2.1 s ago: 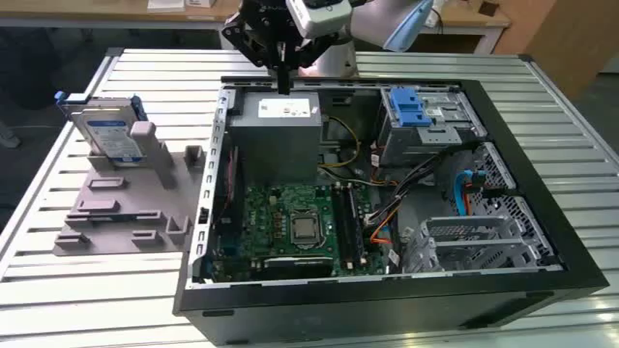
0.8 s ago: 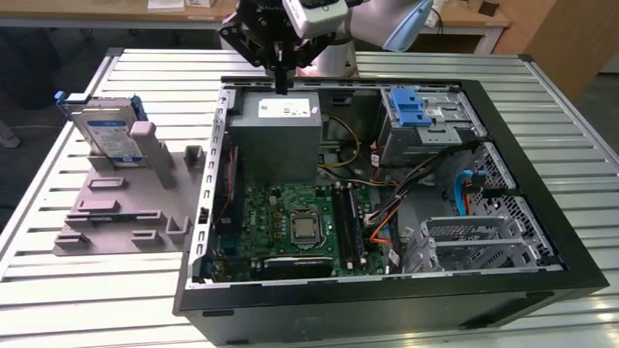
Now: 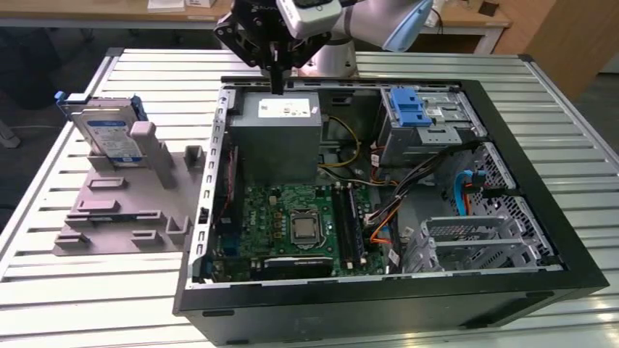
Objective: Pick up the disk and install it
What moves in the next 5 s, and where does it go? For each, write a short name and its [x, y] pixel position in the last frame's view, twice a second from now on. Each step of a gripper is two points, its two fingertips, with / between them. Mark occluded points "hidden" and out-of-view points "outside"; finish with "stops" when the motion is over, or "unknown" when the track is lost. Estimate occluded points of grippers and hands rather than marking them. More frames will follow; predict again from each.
black robot gripper: [276, 94]/[280, 94] [273, 94]/[278, 94] [270, 94]/[275, 94] [267, 94]/[272, 94] [265, 94]/[269, 94] [262, 94]/[267, 94] [260, 94]/[264, 94] [257, 94]/[262, 94] [254, 94]/[259, 94] [251, 94]/[256, 94] [247, 94]/[252, 94]

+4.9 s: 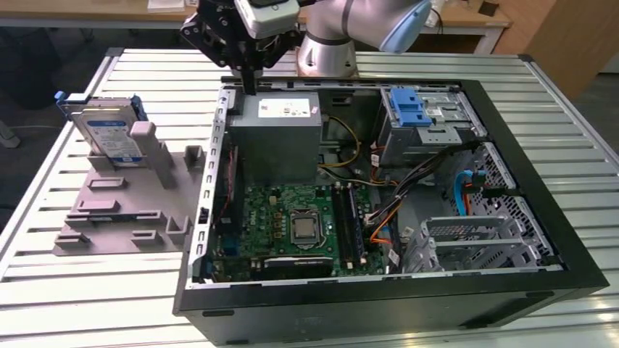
black robot gripper: [249, 94]/[253, 94] [243, 94]/[248, 94] [237, 94]/[242, 94] [232, 94]/[237, 94] [228, 94]/[233, 94] [225, 93]/[229, 93] [218, 93]/[223, 93] [209, 92]/[214, 92] [199, 92]/[204, 92] [190, 91]/[195, 91] [181, 90]/[186, 90]

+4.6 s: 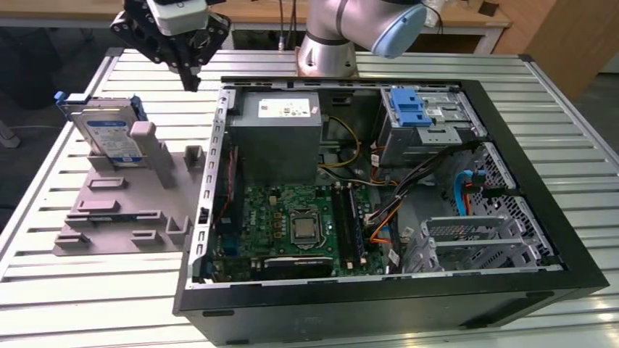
black robot gripper: [189, 91]/[193, 91] [180, 90]/[184, 90] [171, 90]/[176, 90] [162, 89]/[167, 89] [153, 89]/[158, 89] [144, 87]/[149, 87] [135, 85]/[140, 86] [126, 83]/[131, 84] [117, 81]/[122, 82] [112, 81]/[117, 82] [108, 82]/[113, 83]

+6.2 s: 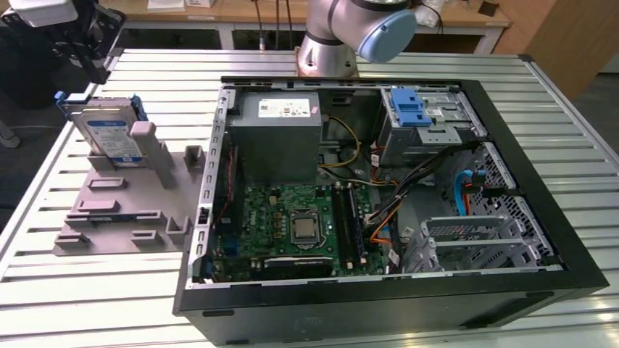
black robot gripper: [97, 82]/[102, 83] [90, 83]/[95, 84] [83, 85]/[88, 86] [74, 87]/[79, 88] [65, 90]/[70, 90] stops

